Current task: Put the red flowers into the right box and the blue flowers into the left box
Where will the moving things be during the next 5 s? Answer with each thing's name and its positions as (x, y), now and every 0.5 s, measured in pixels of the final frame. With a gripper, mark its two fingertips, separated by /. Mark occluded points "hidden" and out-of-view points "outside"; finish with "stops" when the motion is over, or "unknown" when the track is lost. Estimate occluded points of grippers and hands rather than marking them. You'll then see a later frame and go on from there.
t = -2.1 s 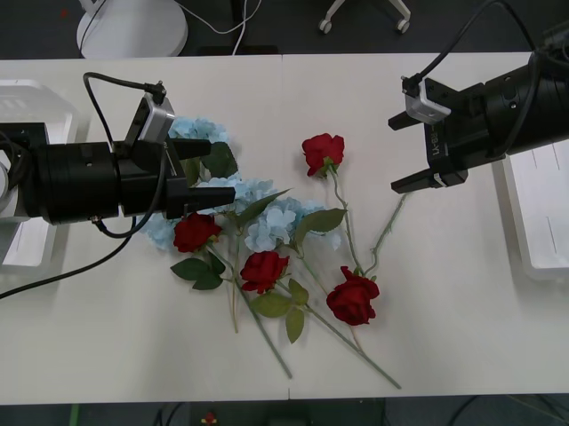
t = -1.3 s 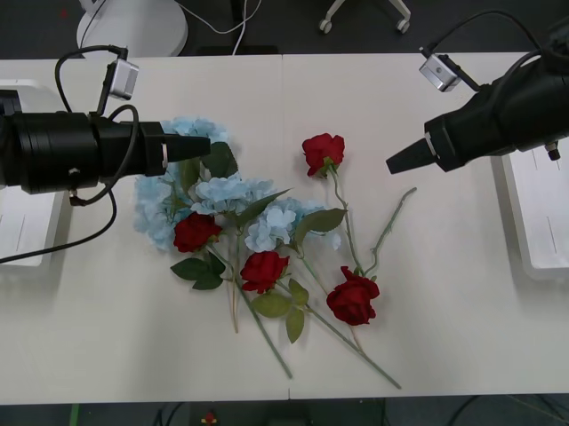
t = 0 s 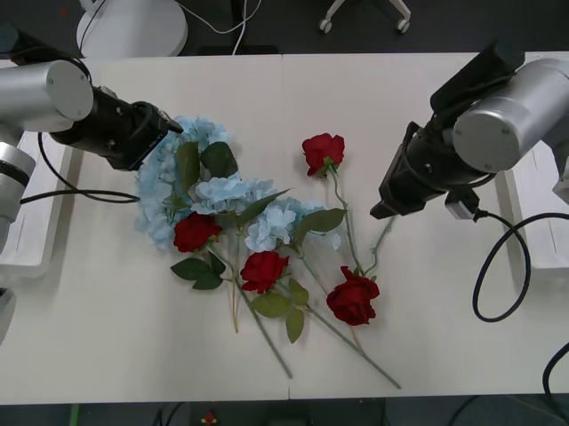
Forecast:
blue hydrangea: (206, 169) (206, 169) (211, 174) (204, 165) (199, 109) (197, 62) (218, 74) (240, 81) (246, 79) stops
blue hydrangea: (174, 202) (176, 207) (180, 216) (182, 210) (172, 167) (166, 133) (178, 141) (182, 147) stops
blue hydrangea: (237, 217) (237, 217) (237, 217) (237, 217) (243, 195) (248, 178) (243, 179) stops
red rose with bare stem: (363, 277) (363, 277) (363, 277) (363, 277) (363, 277) (363, 277) (370, 274) (385, 268) (424, 255) (468, 242) hidden
robot's left gripper: (179, 130)/(148, 164) (199, 152)/(163, 178) (209, 169)/(180, 186) (198, 164)/(197, 164) (188, 100)/(188, 101) (186, 69)/(186, 69) (198, 51)/(170, 73) (202, 54)/(174, 81) (228, 89)/(198, 109) (215, 82)/(193, 120) (202, 105)/(172, 139)
robot's right gripper: (395, 170)/(375, 212) (408, 190)/(381, 228) (406, 218)/(379, 255) (401, 219)/(371, 253) (395, 222)/(364, 254) (398, 226)/(368, 258) (388, 235)/(370, 253) (380, 245)/(379, 245) (395, 251)/(395, 251) (443, 215)/(443, 216) (510, 148)/(511, 148)

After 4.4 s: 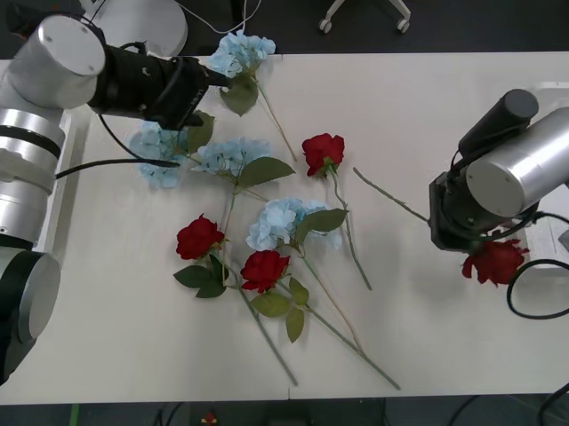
blue hydrangea: (182, 147) (182, 147) (182, 147) (183, 148) (183, 149) (184, 150) (157, 131) (112, 98) (68, 64) hidden hidden
blue hydrangea: (240, 179) (240, 179) (240, 179) (240, 179) (239, 179) (239, 179) (237, 182) (236, 186) (234, 190) stops
robot's left gripper: (226, 82)/(203, 117) (196, 92)/(170, 130) (216, 138)/(186, 171) (198, 152)/(170, 182) (199, 142)/(172, 171) (196, 156)/(181, 171) (200, 144)/(200, 145) (181, 120)/(181, 120) (88, 85)/(87, 85) outside outside
robot's right gripper: (433, 224)/(433, 224) (493, 165)/(494, 165) outside outside outside outside (484, 144)/(532, 138) (382, 178)/(430, 175) (332, 194)/(379, 192) (317, 193)/(363, 192) (322, 200)/(355, 197)

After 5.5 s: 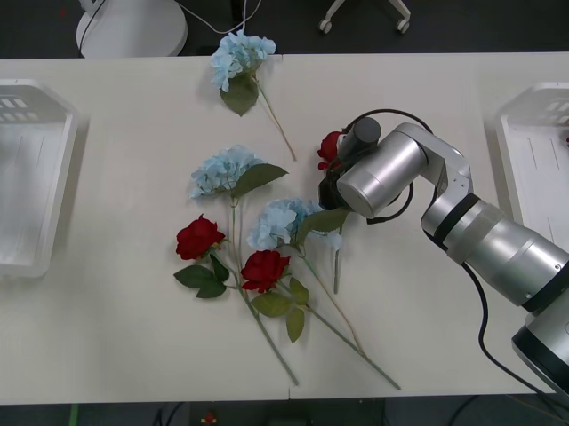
red rose with bare stem: (339, 181) (403, 152) (494, 114) hidden hidden (559, 159) (555, 168) (553, 174) hidden (553, 174) (553, 174)
red rose with dark leaves: (216, 276) (216, 276) (216, 276) (216, 276) (216, 276) (216, 276) (215, 272) (215, 265) (208, 247) (206, 198) (222, 127)
robot's left gripper: outside outside (39, 90)/outside (137, 122)/(87, 117) (175, 196)/(121, 209) (215, 239)/(169, 265) (224, 251)/(184, 278) (221, 237)/(195, 255) (212, 238)/(209, 241) (185, 176)/(181, 177) (227, 106)/(225, 109)
robot's right gripper: (341, 199)/(341, 199) (380, 175)/(381, 175) outside outside outside outside (553, 147)/outside (436, 193)/(478, 172) (392, 242)/(441, 226) (333, 261)/(380, 245) (313, 275)/(358, 257)

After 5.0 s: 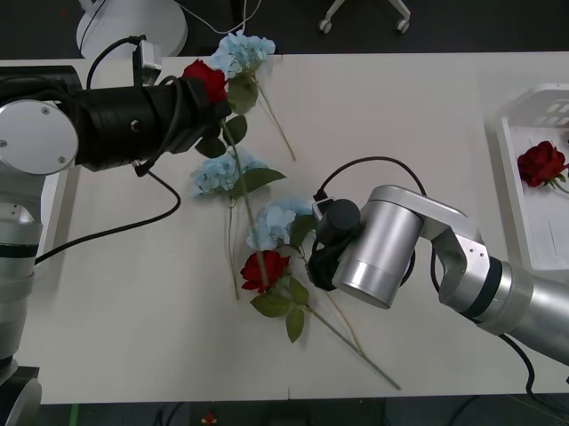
red rose with dark leaves: (222, 127) (233, 89) (238, 75) (254, 73) (290, 75) (293, 77) (295, 79) (293, 79) (362, 84) (530, 60) hidden
robot's left gripper: (227, 106)/(225, 109) (239, 64)/(236, 68) (242, 46)/(240, 49) (259, 42)/(257, 46) (292, 44)/(290, 48) (299, 45)/(297, 50) (299, 45)/(297, 50) (293, 34)/(280, 67) (195, 58)/(189, 101) (163, 126)/(133, 139) (193, 138)/(152, 149)
robot's right gripper: (313, 275)/(358, 257) (299, 277)/(343, 260) (370, 231)/(411, 215) (411, 211)/(435, 195) (377, 221)/(396, 205) (323, 227)/(340, 210) (325, 233)/(325, 233) (329, 231)/(330, 231) (393, 212)/(393, 212) (567, 191)/outside outside

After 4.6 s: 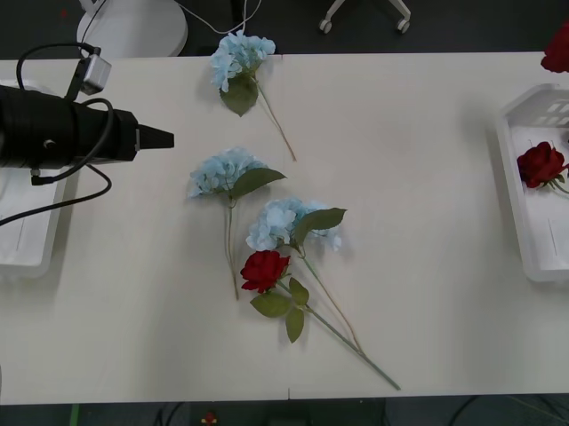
blue hydrangea: (232, 193) (232, 193) (232, 193) (234, 193) (220, 178) (181, 141) (142, 104) (28, 71) hidden hidden hidden
blue hydrangea: (300, 241) (300, 241) (300, 241) (300, 241) (300, 241) (300, 241) (300, 241) (300, 241) (300, 241) (309, 226) (317, 167)
robot's left gripper: (169, 140)/(134, 145) (209, 146)/(167, 155) (244, 193)/(201, 186) (258, 203)/(215, 197) (251, 211)/(223, 207) (236, 208)/(236, 208) (146, 127)/(145, 127) outside outside outside outside
robot's right gripper: outside outside outside outside (498, 196)/(538, 171) (394, 239)/(440, 222) (331, 270)/(377, 249) (315, 279)/(359, 259) (302, 276)/(342, 260) (319, 266)/(322, 265) (339, 205)/(339, 205)

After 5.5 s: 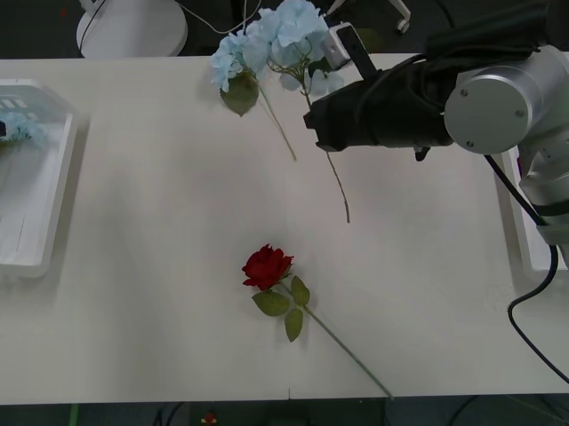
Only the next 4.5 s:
blue hydrangea: (304, 67) (249, 27) (213, 11) (196, 11) (187, 12) (186, 11) (185, 7) (157, 6) (97, 20) (30, 60)
robot's left gripper: outside (108, 123)/(58, 128) (127, 166)/(107, 165) (177, 164)/(161, 157) (228, 137)/(199, 128) (230, 116)/(218, 113) (224, 115)/(224, 115) (195, 116)/(194, 116) (107, 113)/(107, 113) outside
robot's right gripper: (308, 120)/(309, 120) (244, 56)/(245, 56) (194, 37)/(195, 37) (178, 41)/(179, 40) (174, 49)/(174, 49) (174, 48)/(174, 48) (171, 45)/(176, 44) (170, 63)/(219, 48) (264, 152)/(301, 121) (324, 254)/(362, 214)

